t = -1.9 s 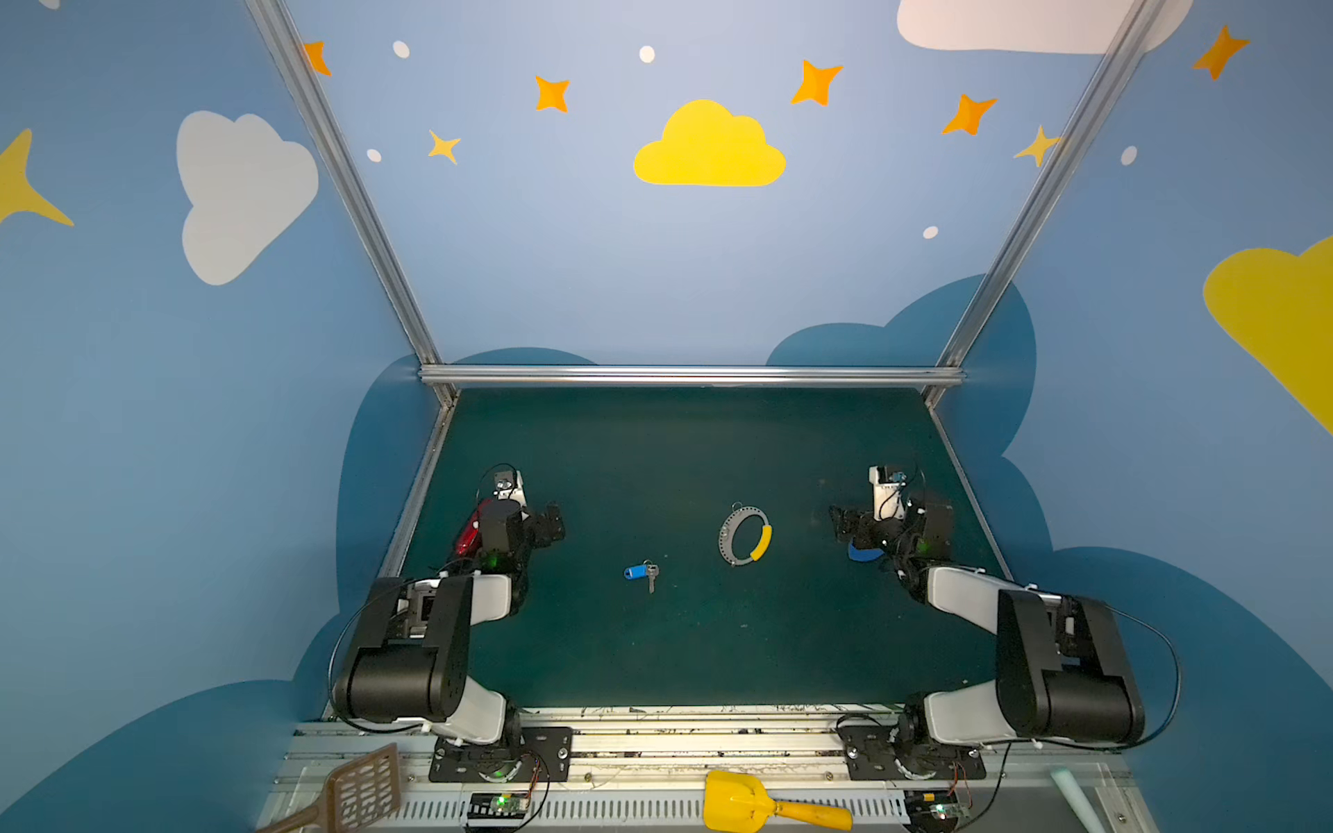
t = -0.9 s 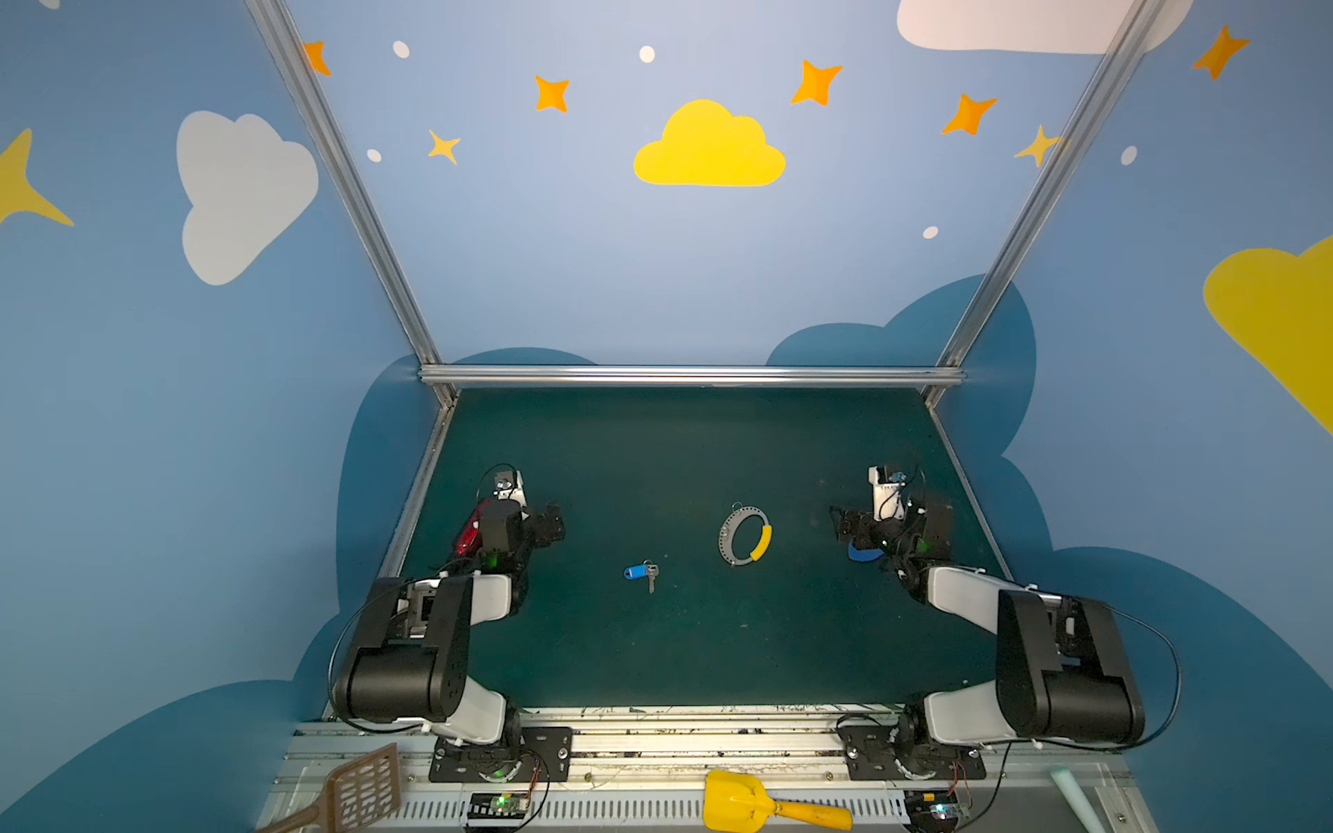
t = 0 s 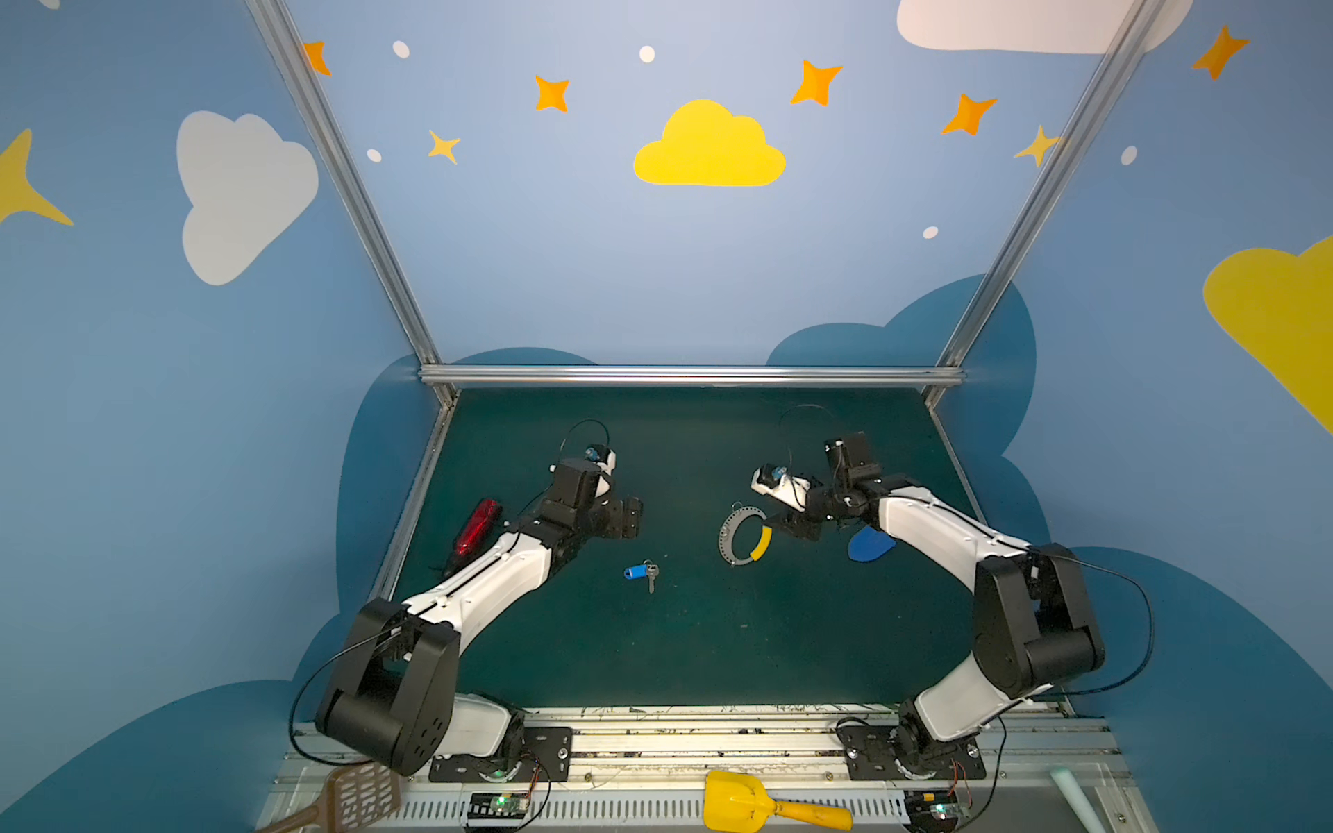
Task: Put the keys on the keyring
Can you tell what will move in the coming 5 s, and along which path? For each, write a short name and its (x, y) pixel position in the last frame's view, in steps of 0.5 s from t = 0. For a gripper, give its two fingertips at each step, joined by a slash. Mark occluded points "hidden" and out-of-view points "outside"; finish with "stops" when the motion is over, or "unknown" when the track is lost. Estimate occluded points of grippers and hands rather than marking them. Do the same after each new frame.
large metal keyring with yellow handle: (744, 535) (744, 535) (744, 535) (744, 535) (744, 535) (745, 535) (744, 531) (721, 534) stops
left gripper: (639, 531)/(642, 506) (648, 531)/(654, 508) (645, 533)/(653, 510) (644, 533)/(652, 510) (644, 533)/(652, 510) (644, 532)/(652, 508) (651, 527)/(662, 504) (674, 523)/(685, 506) (693, 521)/(703, 506) stops
right gripper: (775, 529)/(764, 516) (739, 560)/(735, 537) (733, 560)/(731, 540) (730, 559)/(728, 543) (728, 556)/(727, 546) (727, 554)/(727, 548) (723, 542)/(723, 536) (723, 515)/(723, 509) (720, 498)/(720, 492) stops

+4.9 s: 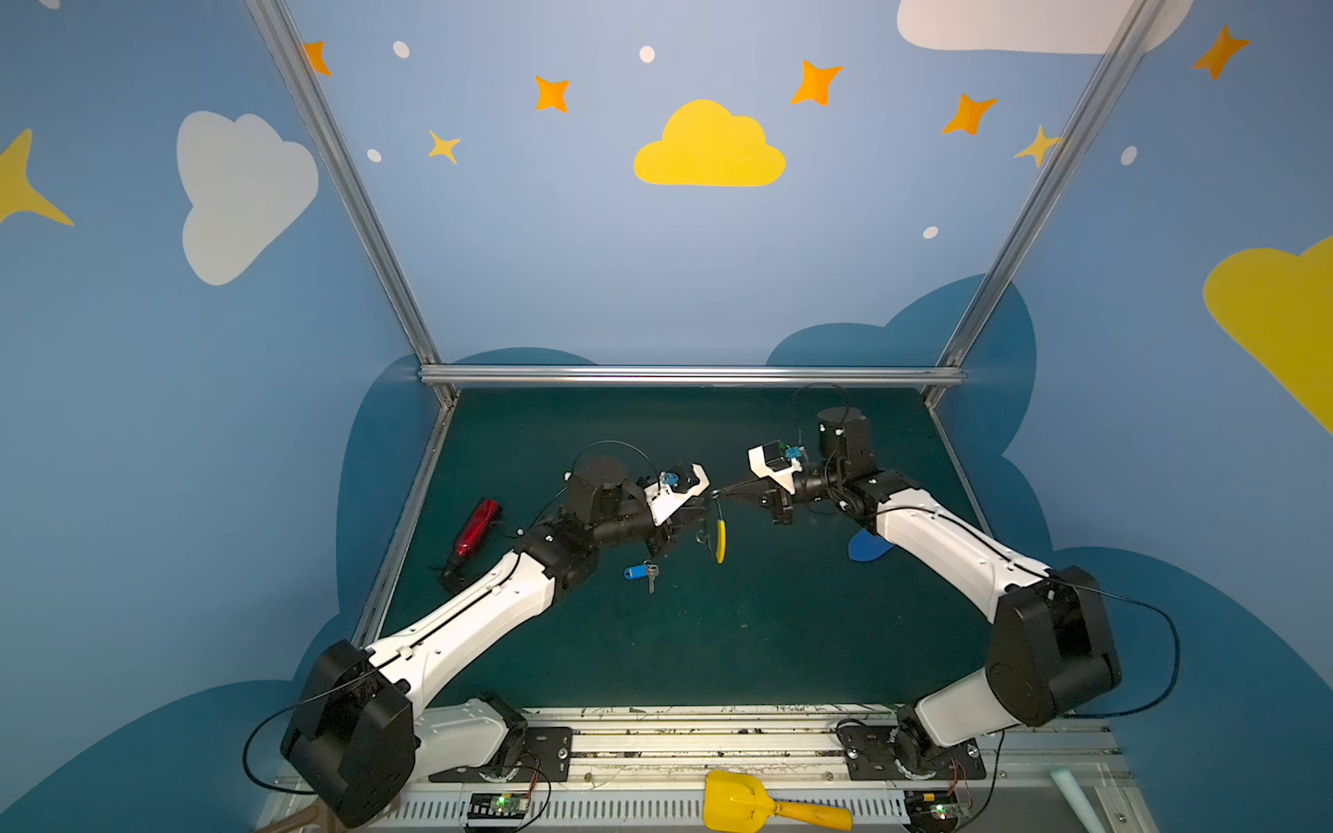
large metal keyring with yellow handle: (714, 529) (710, 533) (718, 529) (724, 528) (729, 529) (728, 531) (727, 534) (729, 533) (738, 521) stops
left gripper: (700, 523)/(710, 506) (708, 512)/(721, 500) (714, 509)/(725, 498) (723, 505)/(730, 497) (731, 502)/(735, 496) stops

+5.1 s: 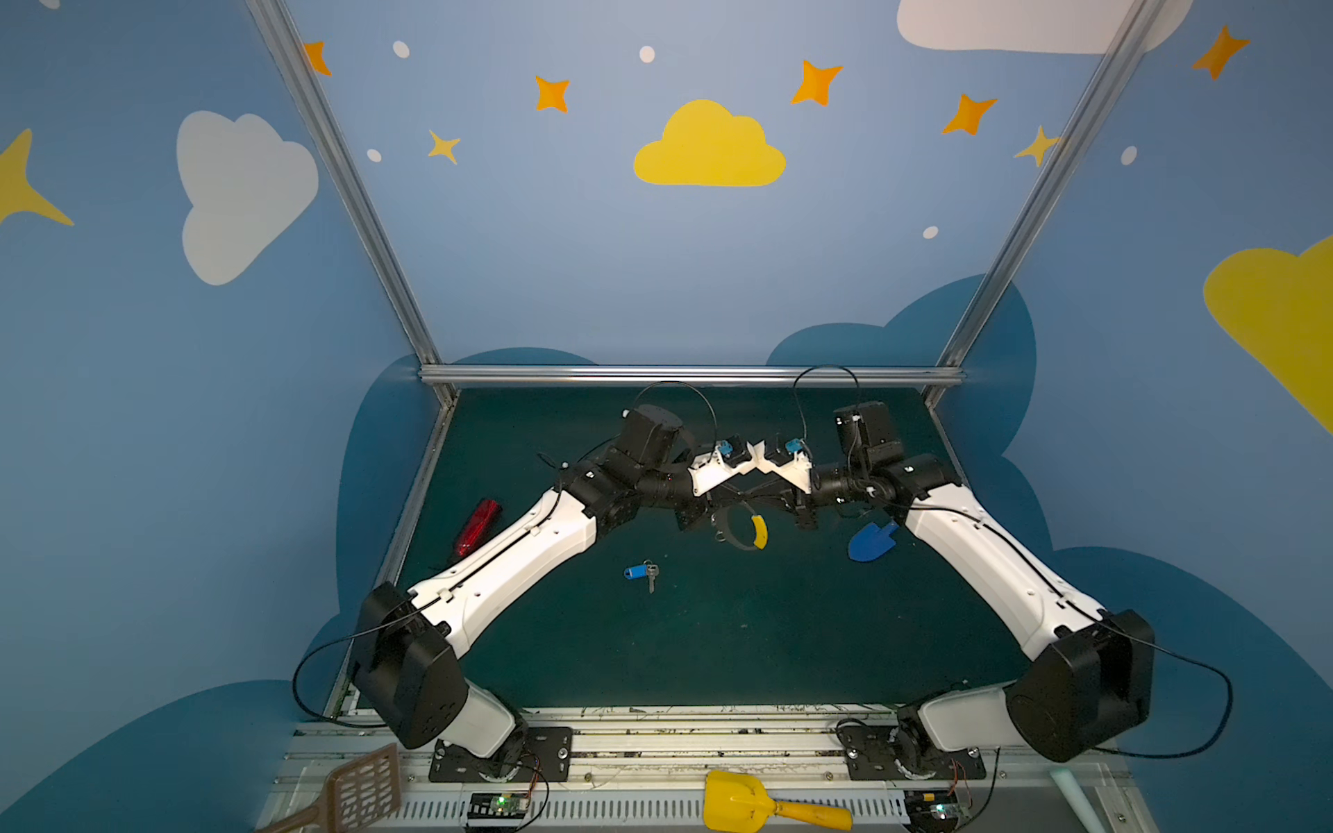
large metal keyring with yellow handle: (739, 523) (743, 523) (740, 518) (746, 516) (745, 516) (744, 516) (735, 522) (725, 534) stops

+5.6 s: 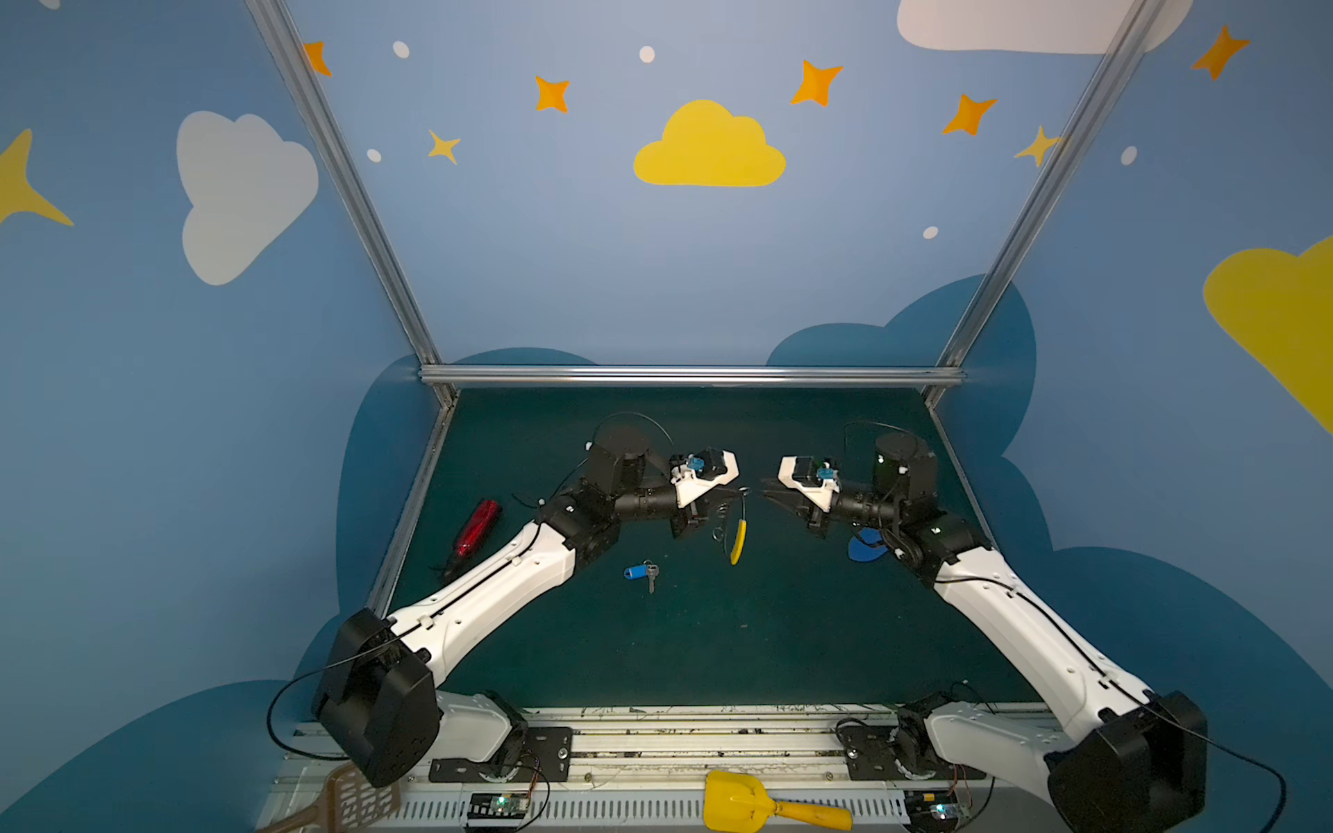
right gripper: (762, 496)/(764, 481) (756, 495)/(758, 481) (750, 494)/(752, 481) (745, 492)/(745, 485) (745, 496)/(745, 490) (750, 502)/(750, 495) (746, 502)/(746, 496) (746, 502)/(746, 496) (746, 501)/(746, 493) (747, 504)/(748, 494) (754, 523)/(758, 508)

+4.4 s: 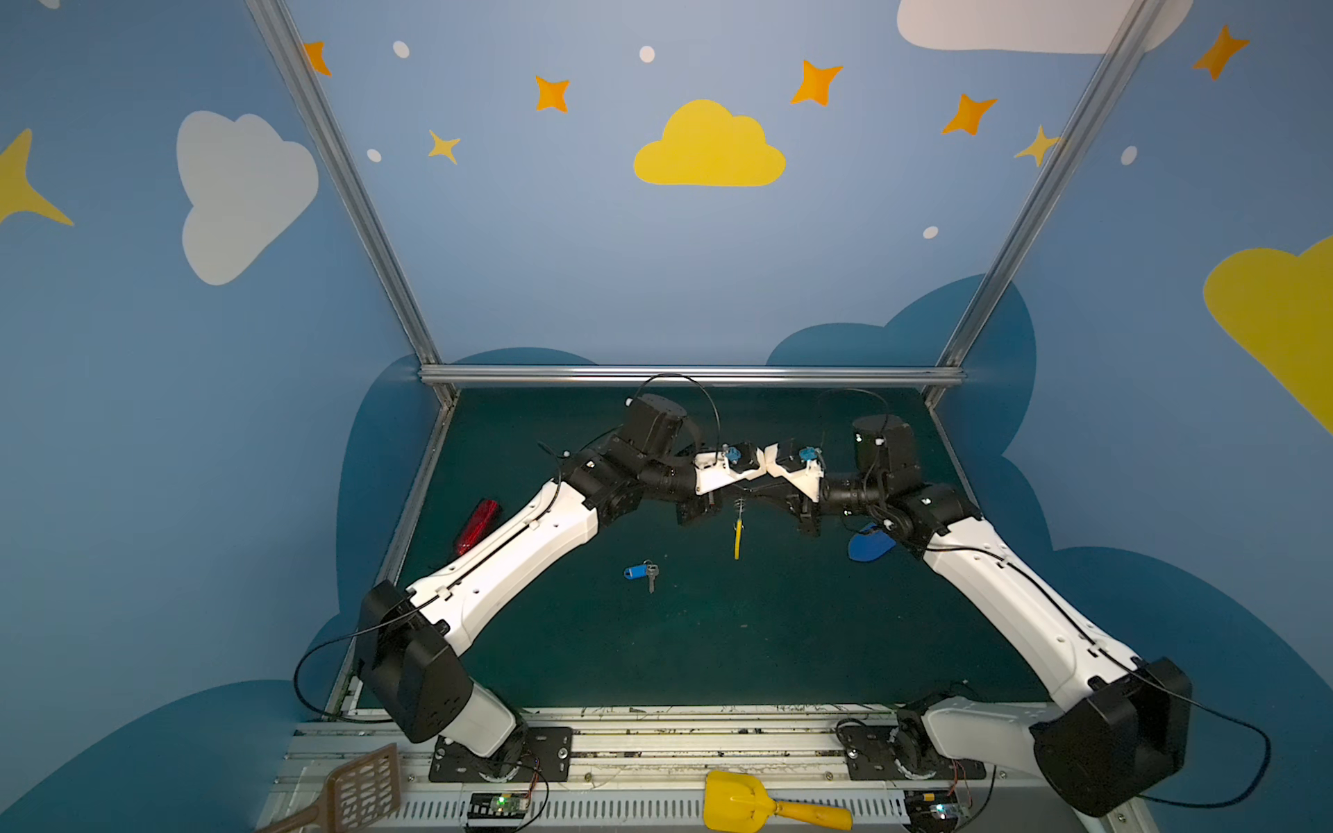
large metal keyring with yellow handle: (739, 525) (736, 541) (731, 541) (723, 532) (731, 518) (720, 515) (653, 516) (613, 505) stops
left gripper: (748, 496)/(748, 489) (740, 516)/(740, 510) (735, 516)/(735, 509) (734, 508)/(734, 502) (736, 499)/(736, 493) (725, 498)/(724, 491) (650, 498)/(648, 491) (609, 488)/(607, 481) stops
right gripper: (746, 500)/(746, 491) (753, 520)/(757, 506) (758, 524)/(761, 505) (755, 519)/(755, 500) (749, 514)/(749, 500) (738, 514)/(739, 502) (692, 525)/(694, 516) (662, 549)/(664, 542) (653, 564)/(658, 561) stops

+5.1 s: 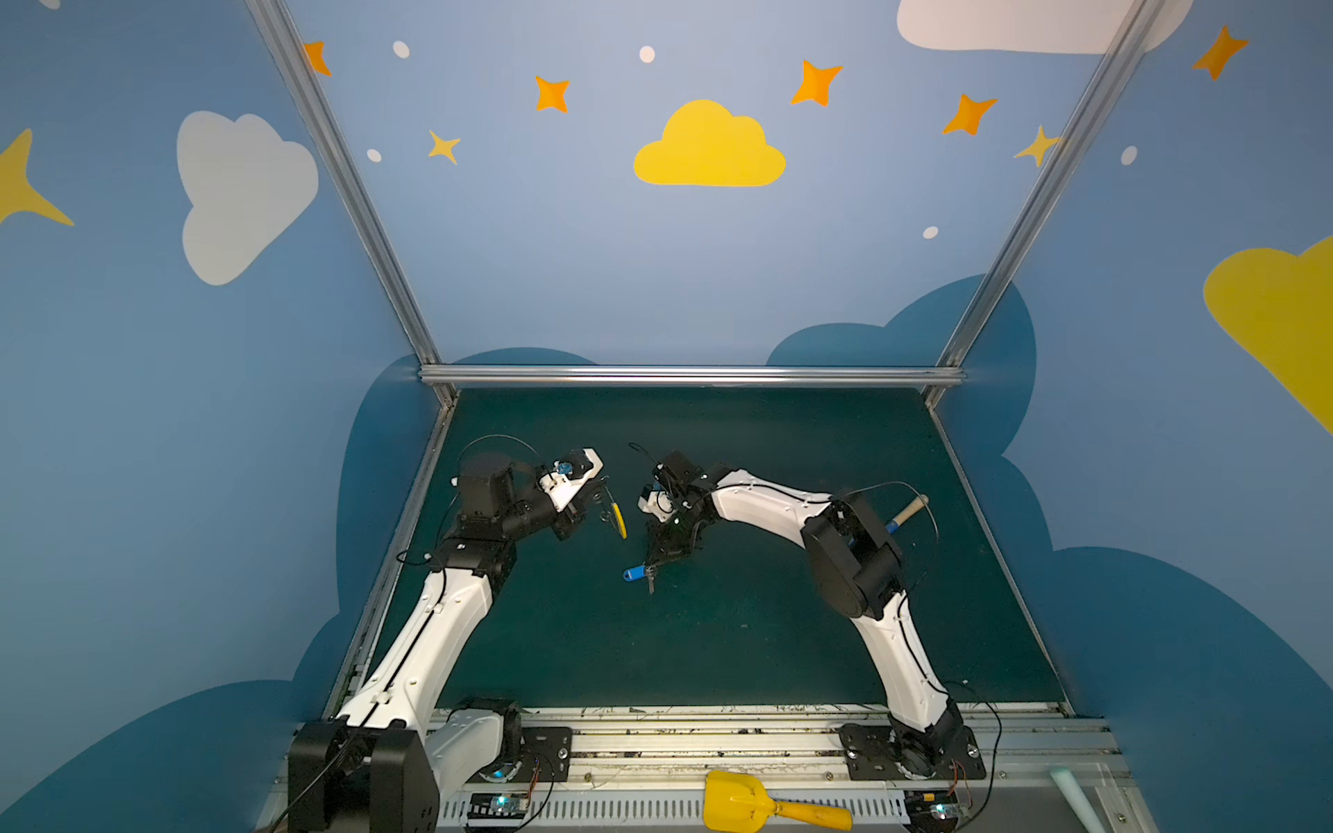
large metal keyring with yellow handle: (612, 510) (612, 512) (612, 512) (614, 512) (626, 514) (654, 508) (645, 501) (624, 507) stops
key with blue tag: (642, 577) (640, 579) (639, 581) (641, 574) (659, 551) (683, 570) (692, 591) stops
left gripper: (606, 491)/(604, 485) (606, 491)/(604, 485) (606, 491)/(604, 485) (607, 490)/(605, 484) (621, 488)/(619, 482) (650, 482)/(648, 476) (641, 476)/(639, 470) (621, 481)/(619, 475) stops
right gripper: (646, 569)/(652, 566) (644, 569)/(648, 568) (644, 569)/(648, 569) (645, 561)/(649, 560) (666, 539)/(669, 535) (700, 517)/(701, 511) (709, 542)/(712, 537) (693, 584)/(703, 584) stops

